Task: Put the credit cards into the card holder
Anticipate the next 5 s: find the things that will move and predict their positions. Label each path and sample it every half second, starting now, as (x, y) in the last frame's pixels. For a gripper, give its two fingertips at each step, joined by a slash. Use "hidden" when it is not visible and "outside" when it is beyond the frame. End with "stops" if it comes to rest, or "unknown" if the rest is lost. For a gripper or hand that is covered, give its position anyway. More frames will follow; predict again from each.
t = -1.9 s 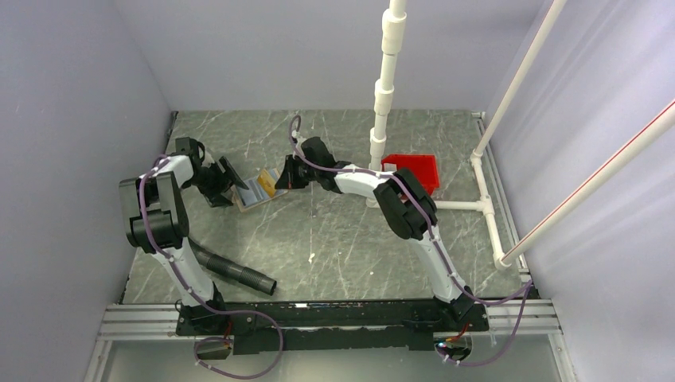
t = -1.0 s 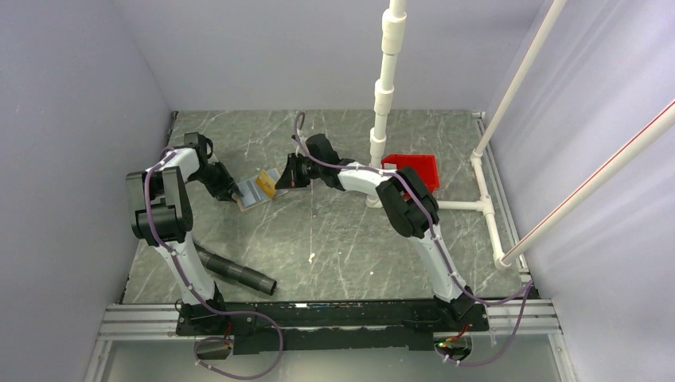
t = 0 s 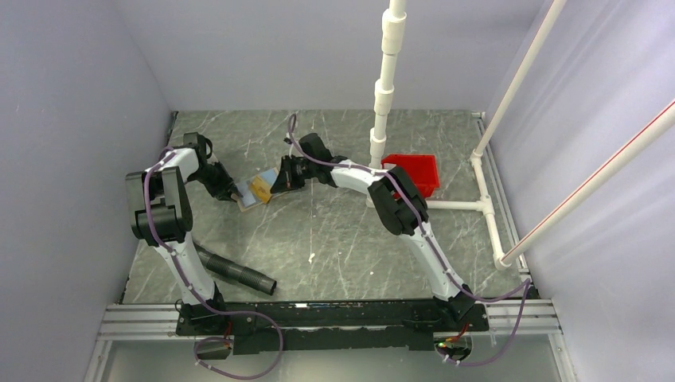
robot's right gripper: (272, 191)/(272, 191) (269, 189)/(269, 189) (270, 187)/(270, 187) (271, 186)/(271, 186) (267, 188)/(267, 188) (263, 193)/(263, 193) (259, 196)/(262, 195) (261, 189)/(270, 186) (256, 183)/(262, 180) (252, 192)/(253, 192) (251, 188)/(257, 186)

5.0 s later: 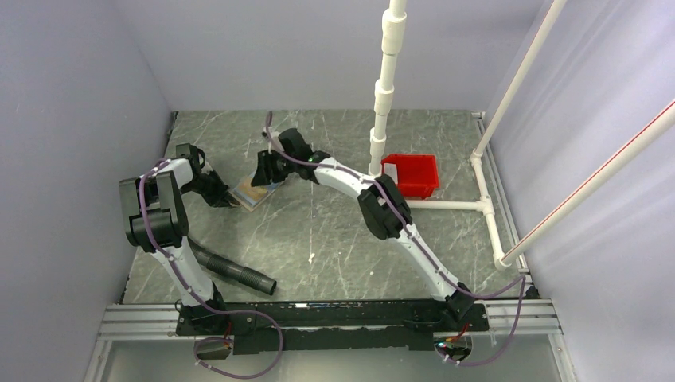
tan card holder with blue sleeves: (257, 188) (257, 188) (257, 188) (257, 188) (260, 187) (261, 186) (262, 186) (275, 200) (277, 219) (274, 226) (273, 223)
gold credit card: (251, 191) (250, 192) (250, 192) (250, 192) (252, 192) (254, 192) (258, 194) (274, 209) hidden hidden hidden
robot's left gripper: (238, 204)/(238, 204) (238, 204)/(238, 204) (238, 204)/(238, 204) (238, 204)/(238, 204) (241, 204)/(241, 204) (244, 205)/(244, 205) (250, 206)/(250, 206) (269, 222)/(270, 222) (269, 237)/(277, 230) (265, 236)/(271, 229) (255, 238)/(262, 231)
robot's right gripper: (253, 185)/(260, 182) (257, 179)/(264, 178) (255, 188)/(257, 187) (258, 188)/(264, 186) (279, 167)/(294, 163) (273, 174)/(285, 175) (268, 183)/(277, 186) (277, 200)/(283, 197) (280, 228)/(287, 214) (282, 241)/(291, 225) (278, 238)/(286, 225)

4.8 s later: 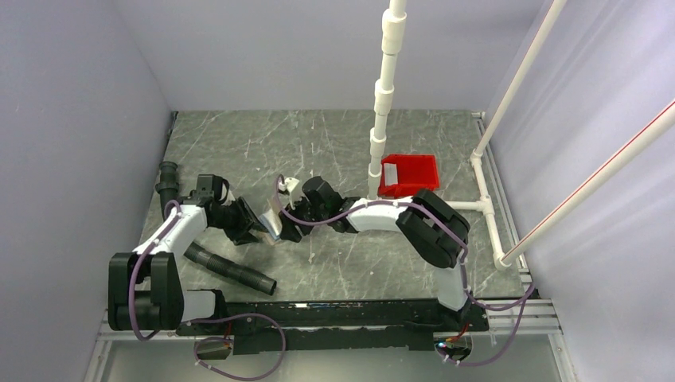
robot's left gripper: (258, 239)/(267, 230) (254, 235)/(260, 229) (255, 234)/(259, 231) (254, 234)/(257, 231) (254, 231)/(256, 229) (256, 230)/(256, 230) (257, 230)/(257, 230) (260, 224)/(260, 224) (266, 221)/(266, 221) stops
robot's right gripper: (280, 237)/(289, 225) (276, 239)/(283, 227) (276, 239)/(283, 229) (276, 239)/(282, 229) (276, 240)/(282, 230) (271, 234)/(279, 225) (276, 220)/(278, 218) (272, 228)/(274, 227) stops

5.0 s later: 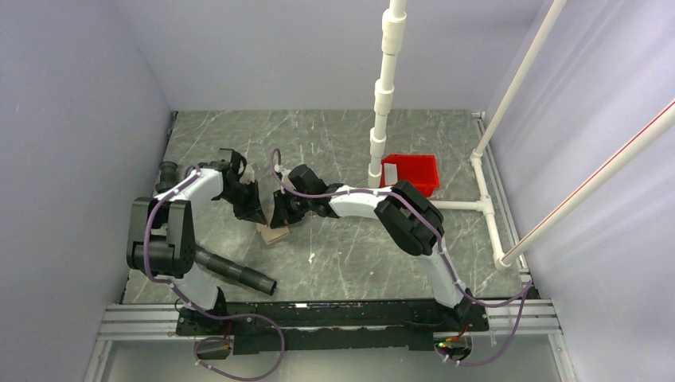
robot's left gripper: (266, 222)/(266, 222) (267, 223)/(267, 223) (267, 223)/(267, 223) (268, 223)/(268, 223) (269, 223)/(269, 223) (273, 221)/(273, 221) (256, 206)/(261, 203) (267, 209)/(267, 209) stops
robot's right gripper: (271, 227)/(273, 226) (271, 227)/(273, 226) (271, 227)/(273, 226) (271, 227)/(273, 226) (271, 227)/(273, 226) (271, 227)/(273, 226) (267, 227)/(273, 225) (267, 224)/(271, 223) (264, 220)/(268, 220) stops

